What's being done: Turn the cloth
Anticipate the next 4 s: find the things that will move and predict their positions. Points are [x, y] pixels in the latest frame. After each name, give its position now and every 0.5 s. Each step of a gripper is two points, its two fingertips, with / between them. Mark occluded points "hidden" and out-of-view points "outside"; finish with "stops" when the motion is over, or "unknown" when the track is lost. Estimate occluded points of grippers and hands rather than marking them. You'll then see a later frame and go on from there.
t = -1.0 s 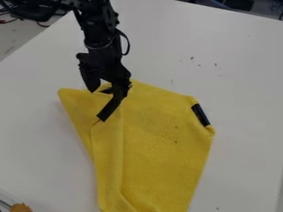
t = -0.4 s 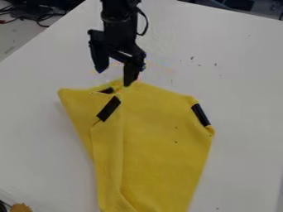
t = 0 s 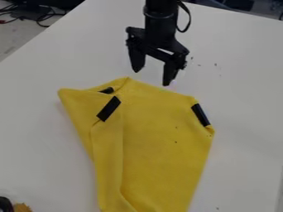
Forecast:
yellow cloth with black tape: [141, 144] [141, 144] [141, 144] [141, 144] [141, 144] [140, 144] [140, 142] [135, 142] [125, 146]
black robot gripper: [136, 72]/[166, 85] [175, 92]/[206, 105] [206, 106]/[238, 118] [196, 100]/[228, 113] [189, 114]/[220, 125] [188, 115]/[206, 120] [189, 106]/[195, 109] [161, 105]/[167, 106] [116, 115]/[122, 116]

